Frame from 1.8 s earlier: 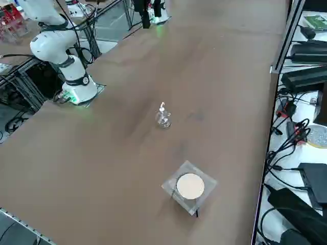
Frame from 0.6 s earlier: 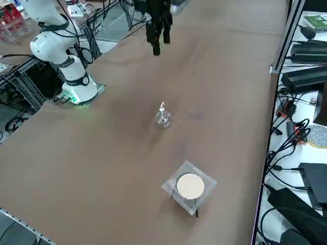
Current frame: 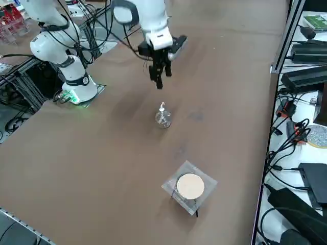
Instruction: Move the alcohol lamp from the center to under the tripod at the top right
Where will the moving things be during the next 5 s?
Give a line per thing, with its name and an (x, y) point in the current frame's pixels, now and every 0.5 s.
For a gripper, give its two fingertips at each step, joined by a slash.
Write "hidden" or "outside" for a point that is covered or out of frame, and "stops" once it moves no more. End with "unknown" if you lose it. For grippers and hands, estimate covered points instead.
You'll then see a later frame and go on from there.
glass alcohol lamp: (163, 117) (163, 117) (163, 117) (163, 117) (164, 117) (163, 118) (163, 122) (165, 137) (168, 150) (174, 163) (175, 169)
gripper: (160, 89)/(168, 77) (160, 105)/(169, 93) (161, 115)/(170, 104) (160, 118)/(168, 108) (160, 118)/(165, 111) (161, 117)/(164, 113) (160, 121)/(163, 117) (158, 136)/(163, 131) (164, 152)/(169, 147) (169, 162)/(175, 157) (169, 169)/(175, 164)

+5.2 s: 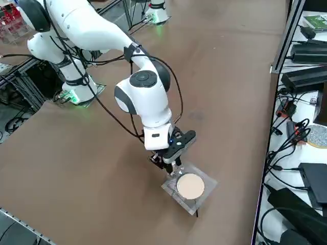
glass alcohol lamp: (175, 171) (175, 172) (175, 172) (175, 172) (175, 172) (176, 172) (177, 173) (178, 173) (180, 176) (182, 180) hidden
gripper: (171, 170)/(176, 165) (170, 173)/(178, 166) (161, 170)/(178, 155) (157, 158)/(172, 145) (158, 161)/(162, 158) (161, 162)/(162, 162) (165, 169)/(165, 169) (170, 171)/(171, 171) (174, 171)/(174, 171) (179, 176)/(179, 176) (181, 182)/(182, 182)

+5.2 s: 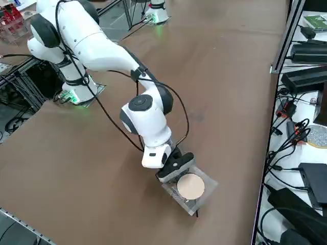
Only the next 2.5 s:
gripper: (181, 185)/(182, 185) (182, 188)/(182, 187) (181, 177)/(187, 173) (162, 135)/(181, 122) (159, 69)/(175, 55) (160, 32)/(173, 19)

